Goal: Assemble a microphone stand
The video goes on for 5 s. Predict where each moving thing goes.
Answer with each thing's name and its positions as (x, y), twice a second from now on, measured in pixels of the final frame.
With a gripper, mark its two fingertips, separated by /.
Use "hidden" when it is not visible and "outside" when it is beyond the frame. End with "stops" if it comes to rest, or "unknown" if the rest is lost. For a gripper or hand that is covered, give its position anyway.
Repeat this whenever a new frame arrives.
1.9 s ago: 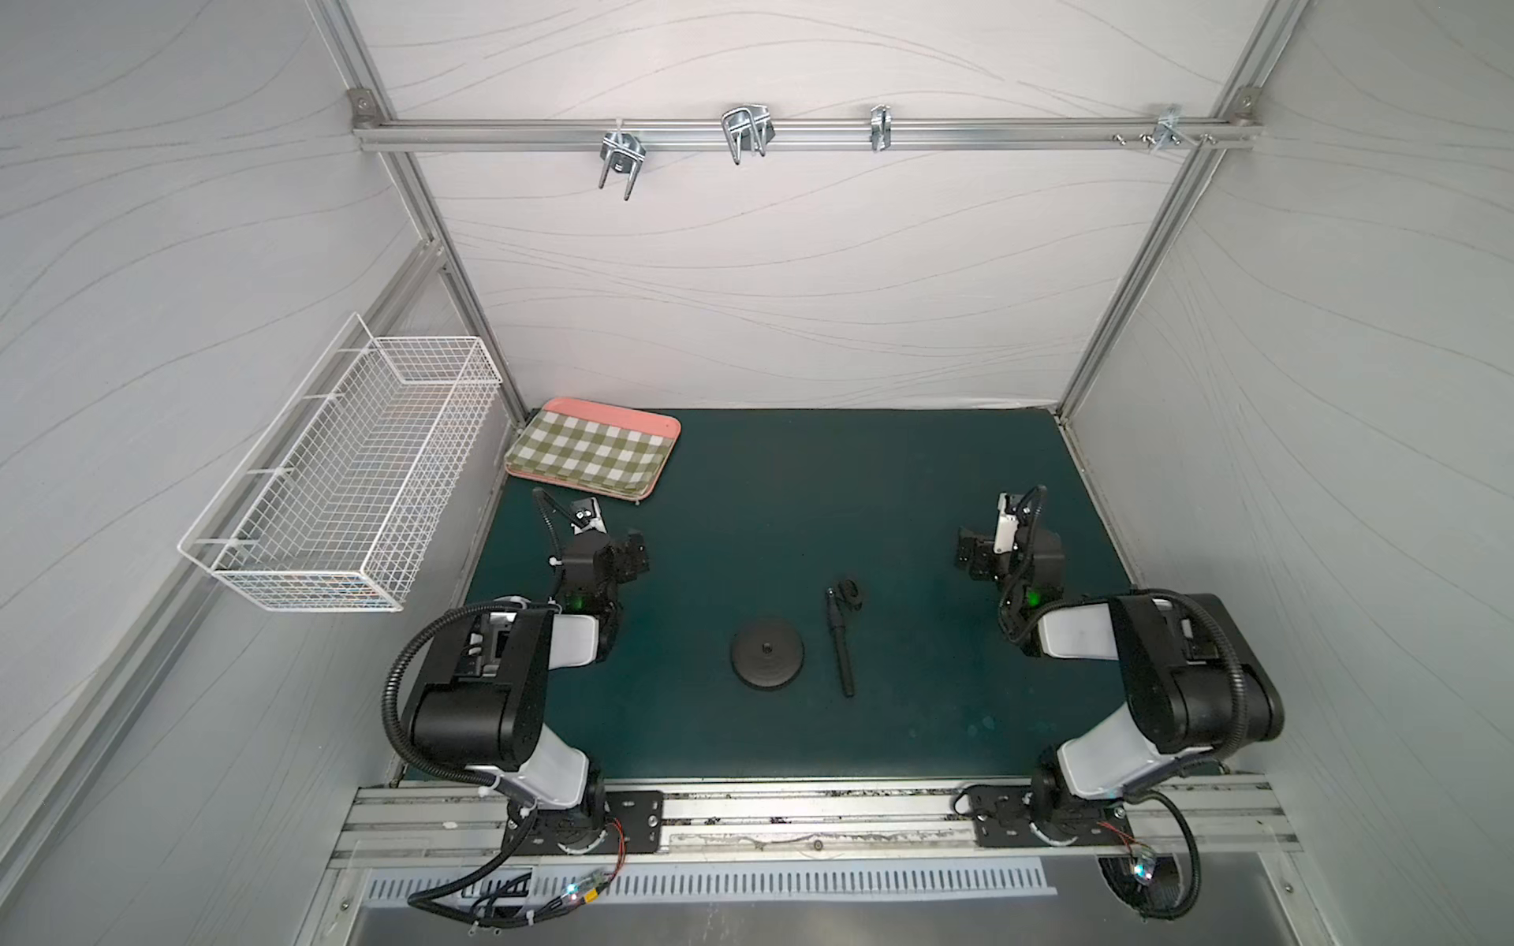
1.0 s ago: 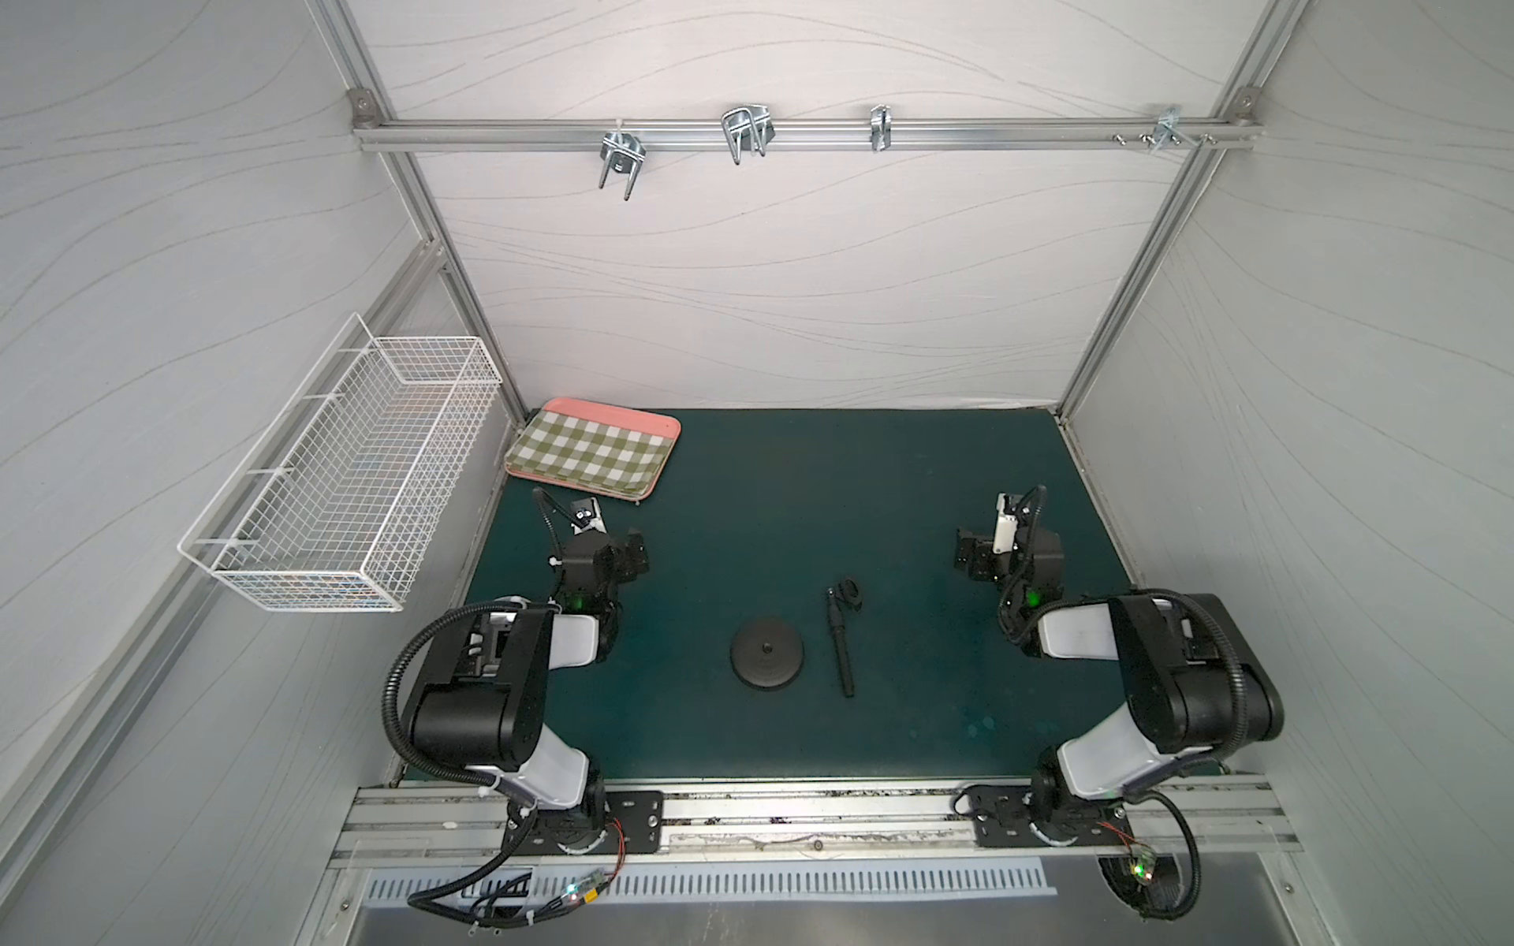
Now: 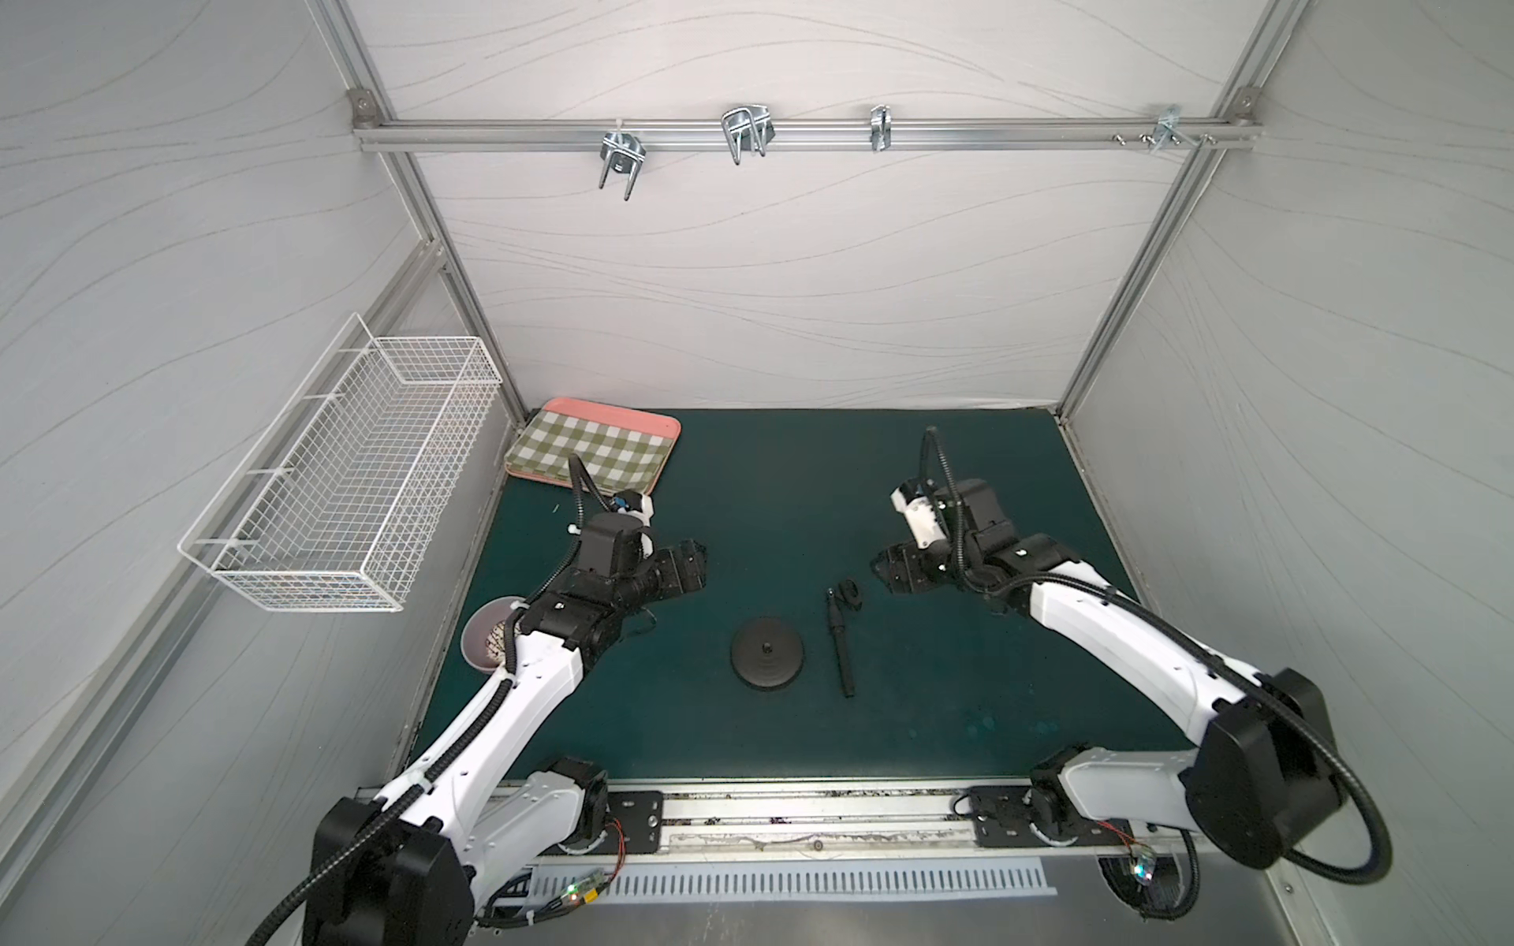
black pole with microphone clip: (842, 634) (842, 634) (840, 631) (814, 605) (787, 579) (764, 602) (749, 614) stops
left gripper: (705, 582)/(700, 549) (703, 631)/(698, 601) (707, 627)/(703, 598) (715, 597)/(712, 570) (723, 567)/(721, 541) (734, 591)/(730, 564) (738, 602)/(733, 575) (739, 594)/(735, 570) (738, 596)/(736, 577) stops
right gripper: (885, 589)/(873, 563) (847, 655)/(835, 629) (842, 641)/(833, 629) (826, 628)/(820, 615) (810, 616)/(808, 602) (780, 628)/(782, 615) (763, 636)/(767, 624) stops

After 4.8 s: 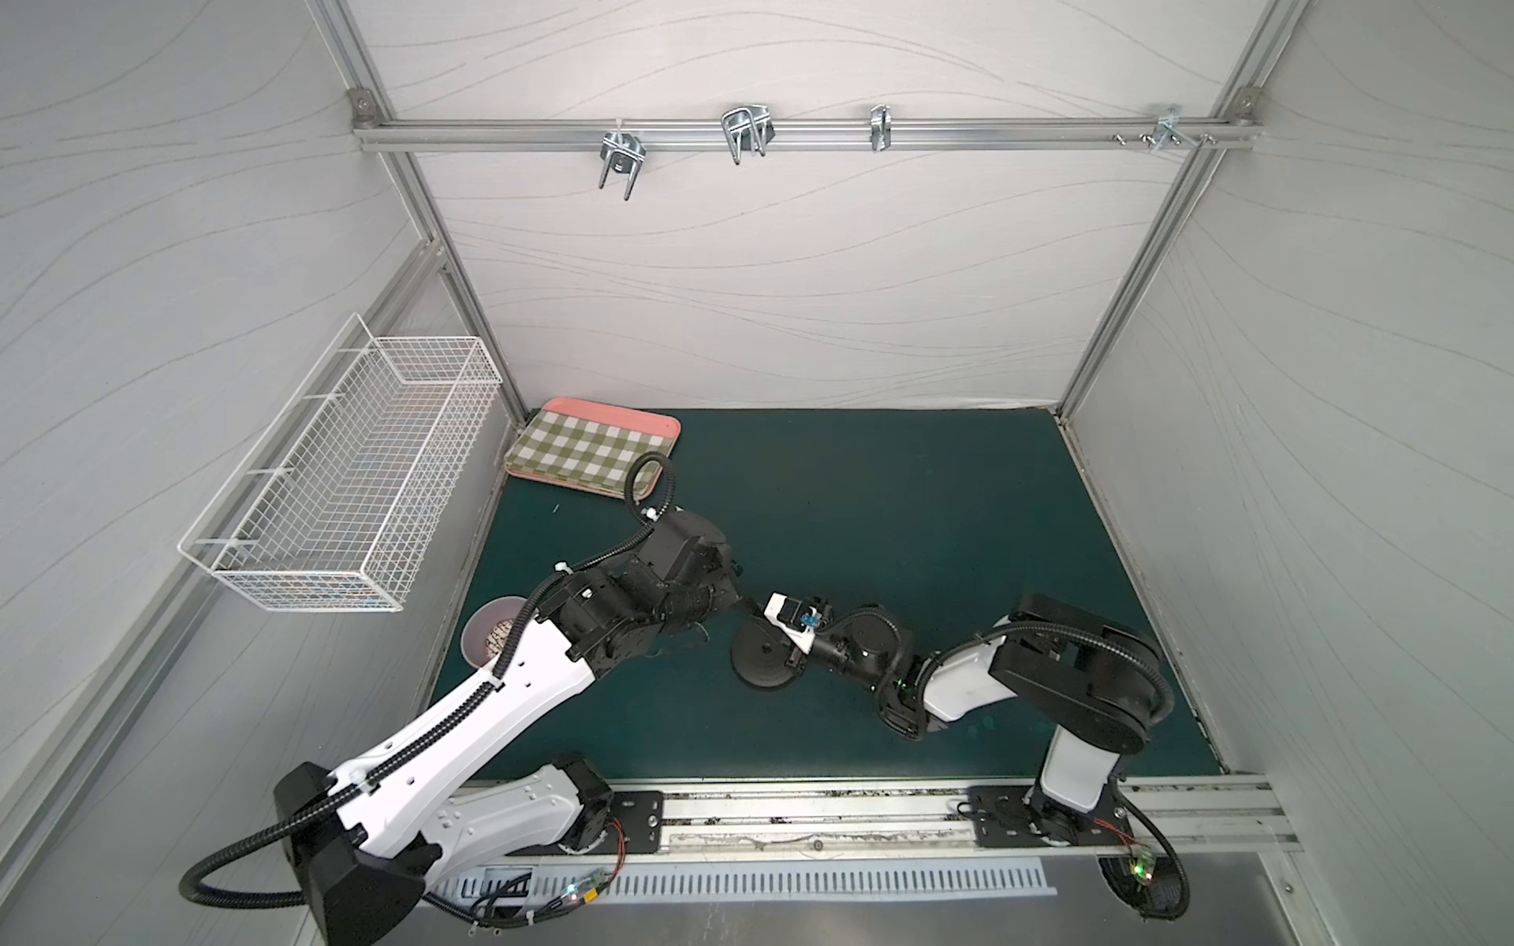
left gripper: (738, 596)/(738, 579) (747, 597)/(750, 580) (757, 598)/(762, 581) (764, 599)/(772, 583) (764, 603)/(774, 589) stops

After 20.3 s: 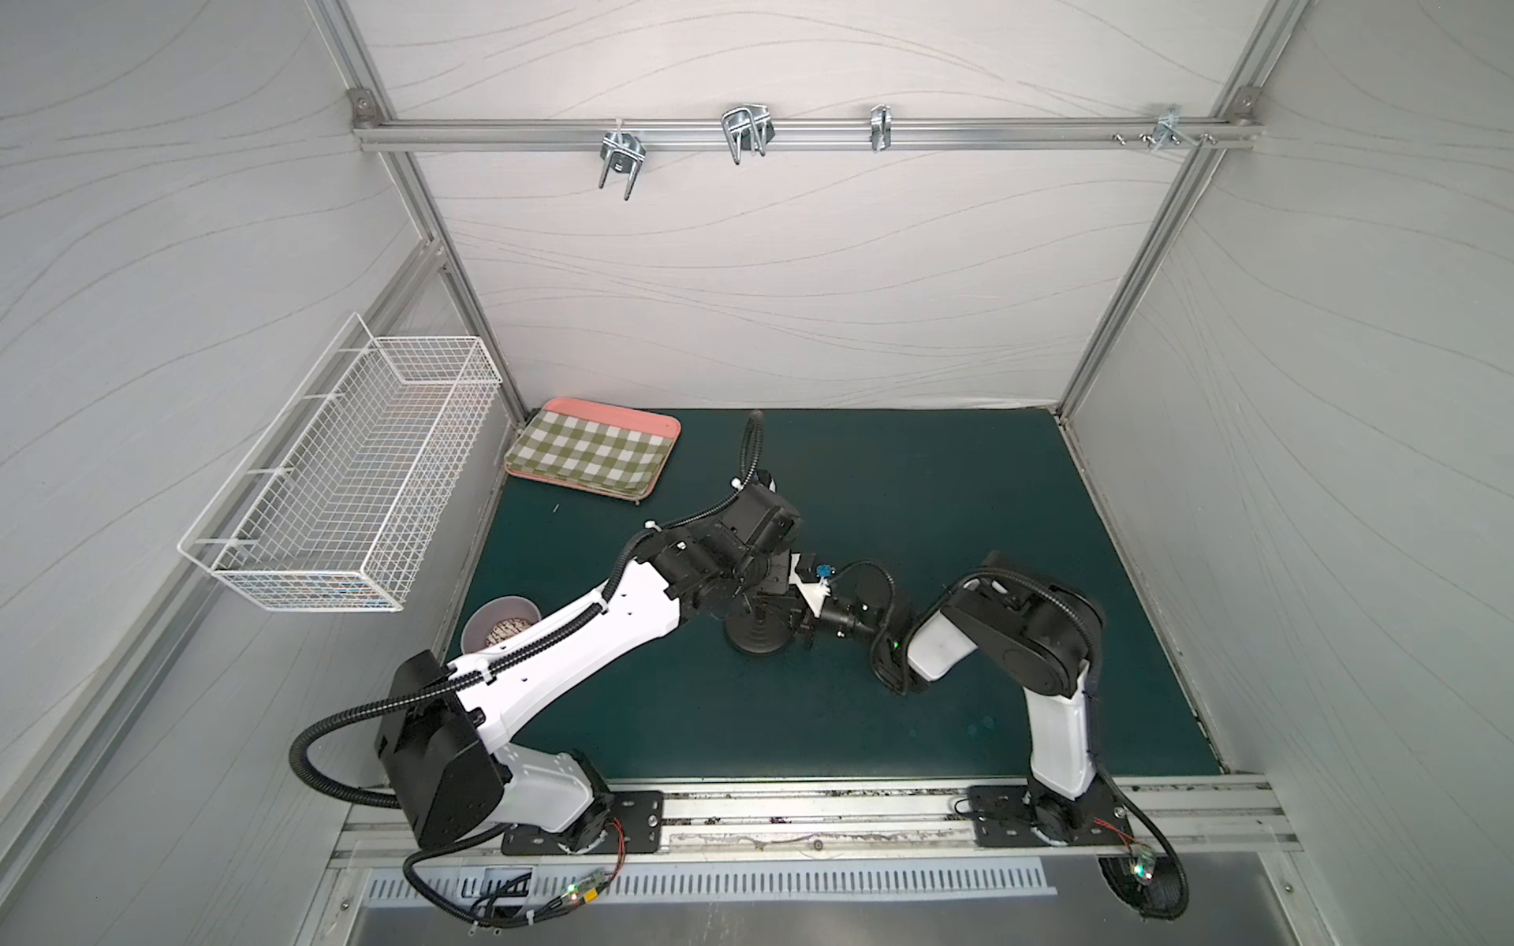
round black stand base: (757, 622) (757, 620) (757, 619) (757, 617) (759, 617) (788, 584) (811, 563) stops
black pole with microphone clip: (764, 577) (764, 576) (764, 575) (765, 574) (771, 568) (811, 520) (842, 494) stops
left gripper: (764, 594)/(781, 572) (762, 596)/(776, 571) (759, 599)/(770, 569) (751, 604)/(759, 570) (724, 622)/(722, 582) (743, 594)/(731, 565) (769, 568)/(769, 539) (781, 570)/(783, 544) stops
right gripper: (759, 608)/(762, 596) (759, 606)/(763, 594) (759, 604)/(763, 593) (761, 602)/(765, 590) (766, 598)/(771, 587) (797, 553)/(802, 542) (826, 532)/(830, 520) (826, 530)/(830, 518) (826, 530)/(830, 518) (821, 534)/(833, 523) (828, 549)/(847, 523)

